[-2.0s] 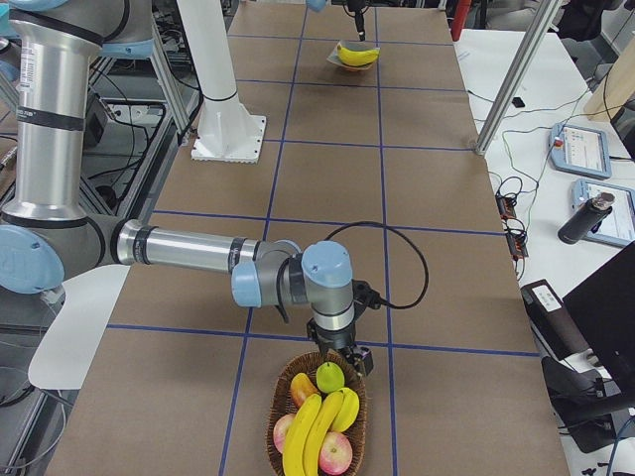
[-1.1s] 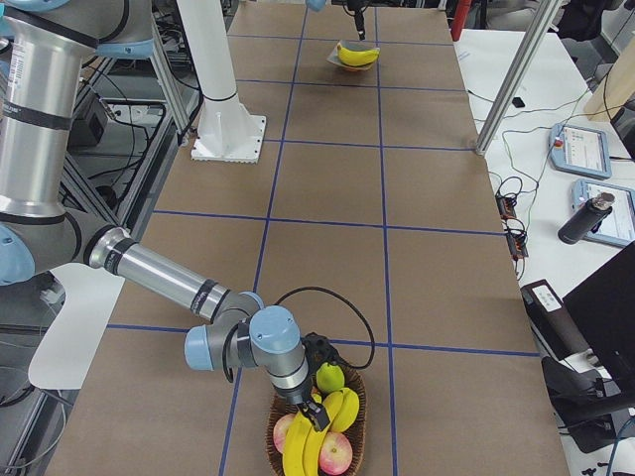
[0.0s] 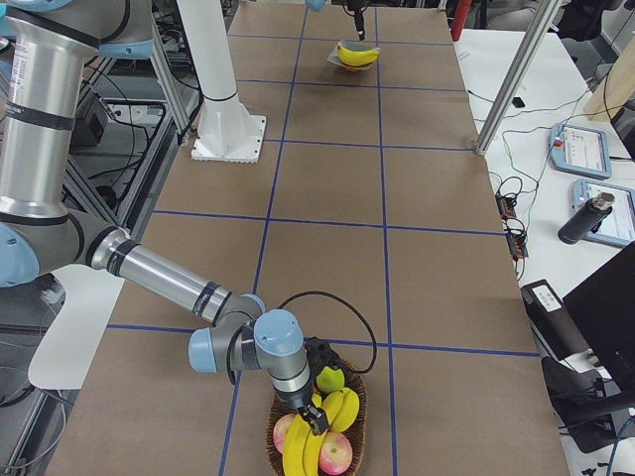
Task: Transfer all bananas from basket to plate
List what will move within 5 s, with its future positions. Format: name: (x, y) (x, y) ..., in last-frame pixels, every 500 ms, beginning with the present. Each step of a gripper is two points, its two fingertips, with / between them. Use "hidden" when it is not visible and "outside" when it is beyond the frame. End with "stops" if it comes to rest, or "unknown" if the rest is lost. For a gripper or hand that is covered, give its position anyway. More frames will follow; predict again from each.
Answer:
yellow banana: (298, 437) (298, 437) (297, 438) (299, 438) (305, 439) (312, 438) (337, 412) (364, 352) (383, 267) (386, 185) (372, 140)
robot's left gripper: (363, 38)/(362, 43) (363, 38)/(362, 43) (363, 38)/(362, 43) (363, 38)/(362, 43) (363, 38)/(362, 43) (363, 39)/(362, 43) (363, 38)/(362, 43) (363, 38)/(362, 43) (363, 38)/(362, 42) (365, 38)/(364, 41) (376, 36)/(374, 37)
robot's right gripper: (293, 407)/(318, 432) (300, 405)/(323, 426) (303, 404)/(323, 423) (311, 406)/(323, 417) (317, 402)/(330, 412) (320, 408)/(333, 418) (347, 378)/(361, 388) (386, 321)/(399, 333) (406, 241)/(416, 253) (412, 162)/(417, 174) (399, 117)/(400, 129)

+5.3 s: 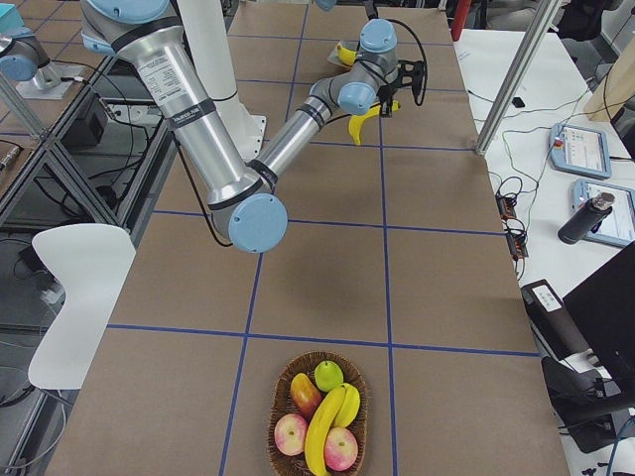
yellow banana: (365, 116) (356, 98) (350, 83) (344, 73) (340, 67) (337, 66) (335, 65) (332, 63) (332, 64) (333, 63) (339, 55)
robot's left gripper: (378, 36)/(375, 34) (368, 45)/(363, 39) (356, 56)/(349, 48) (348, 62)/(340, 54) (344, 68)/(336, 60) (343, 68)/(335, 59) (341, 68)/(335, 62) (340, 69)/(336, 64) (340, 70)/(336, 66) (338, 70)/(335, 68) (346, 58)/(346, 59)
robot's right gripper: (390, 104)/(389, 116) (381, 87)/(378, 98) (375, 72)/(370, 83) (367, 66)/(362, 75) (365, 59)/(360, 69) (363, 59)/(359, 69) (362, 57)/(357, 67) (362, 53)/(358, 66) (368, 45)/(363, 68) (380, 78)/(378, 100) (386, 115)/(388, 137)

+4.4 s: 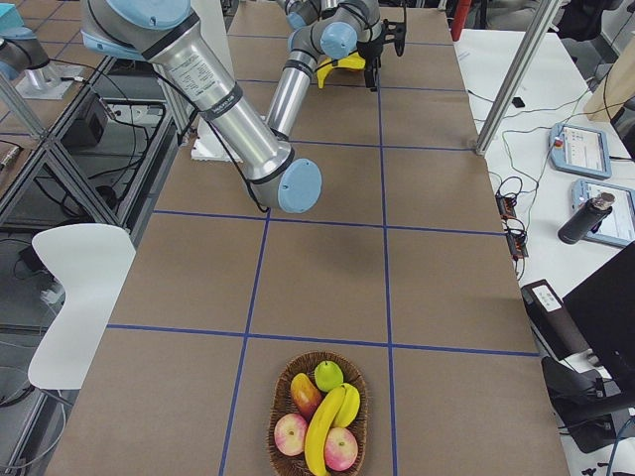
yellow banana: (332, 64) (338, 56) (344, 48) (350, 40) (351, 41) (352, 44) (355, 50) stops
robot's left gripper: (338, 71)/(335, 69) (344, 60)/(343, 61) (350, 51)/(351, 53) (350, 41)/(351, 45) (351, 42)/(351, 46) (351, 45)/(351, 50) (355, 50)/(355, 55) (356, 47)/(356, 57) (357, 44)/(356, 55) (354, 41)/(351, 50) (355, 41)/(352, 49)
robot's right gripper: (378, 70)/(375, 92) (387, 108)/(388, 130) (383, 150)/(389, 173) (379, 182)/(389, 207) (378, 186)/(389, 211) (379, 187)/(390, 212) (380, 189)/(391, 214) (381, 190)/(391, 215) (381, 191)/(392, 216) (376, 218)/(391, 244) (358, 281)/(381, 309)

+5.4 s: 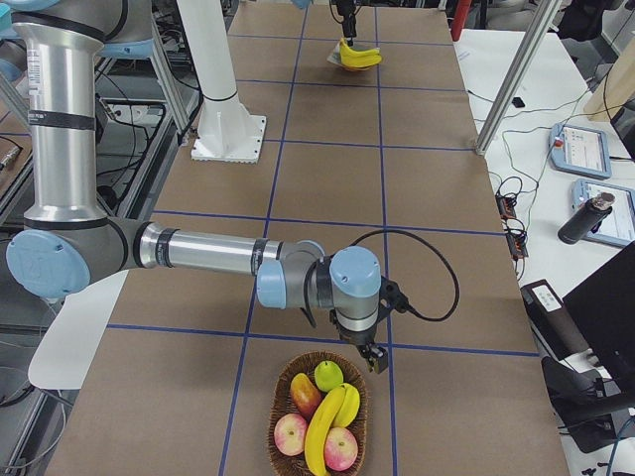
yellow banana: (321, 429) (321, 429) (321, 429) (321, 429) (321, 430) (321, 430) (328, 423) (338, 408) (349, 389) (359, 343) (371, 267)
robot's right gripper: (346, 336)/(372, 365) (328, 380)/(354, 409) (316, 390)/(341, 419) (316, 394)/(341, 422) (317, 402)/(341, 426) (326, 403)/(341, 417) (336, 394)/(350, 405) (341, 394)/(354, 406) (349, 369)/(364, 382) (383, 321)/(397, 335) (396, 256)/(405, 270)

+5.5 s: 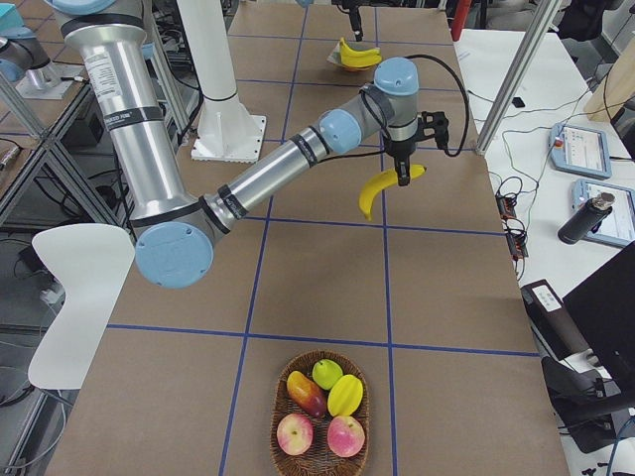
yellow banana: (383, 183) (375, 116) (370, 90) (366, 77) (362, 67) (359, 59) (356, 55) (356, 57) (355, 58) (355, 58) (357, 53)
robot's left gripper: (361, 40)/(359, 44) (365, 39)/(364, 40) (360, 44)/(357, 40) (351, 52)/(345, 46) (349, 55)/(343, 48) (349, 55)/(343, 48) (352, 56)/(346, 49) (351, 57)/(348, 53) stops
robot's right gripper: (402, 171)/(403, 184) (396, 108)/(392, 120) (389, 84)/(383, 95) (388, 69)/(381, 78) (383, 59)/(377, 69) (377, 55)/(370, 64) (375, 51)/(369, 60) (374, 47)/(368, 57) (373, 47)/(367, 56) (374, 41)/(366, 59) (378, 47)/(370, 68)

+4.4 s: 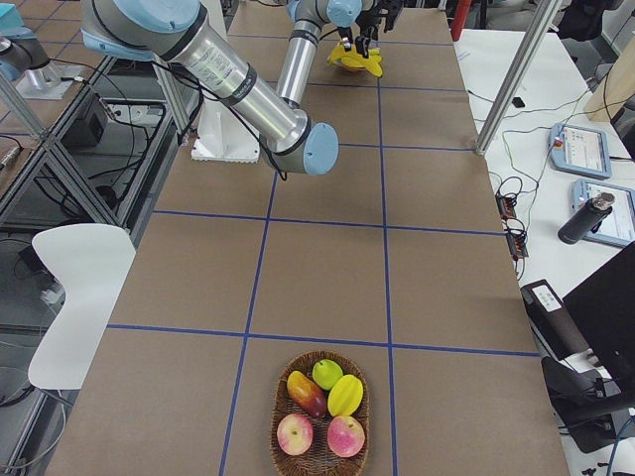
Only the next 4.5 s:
yellow banana: (355, 59) (356, 54) (358, 48) (359, 42) (359, 42) (358, 42) (357, 42) (357, 44) (357, 47) (357, 50)
robot's left gripper: (351, 57)/(349, 54) (351, 58)/(348, 55) (350, 59)/(348, 57) (355, 44)/(354, 43) (354, 32)/(351, 33) (354, 34)/(347, 37) (357, 35)/(349, 37) (359, 39)/(351, 41) stops
robot's right gripper: (374, 42)/(366, 59) (376, 42)/(367, 64) (389, 80)/(384, 101) (399, 133)/(402, 155) (393, 188)/(404, 213) (385, 213)/(400, 240) (381, 223)/(396, 251) stops

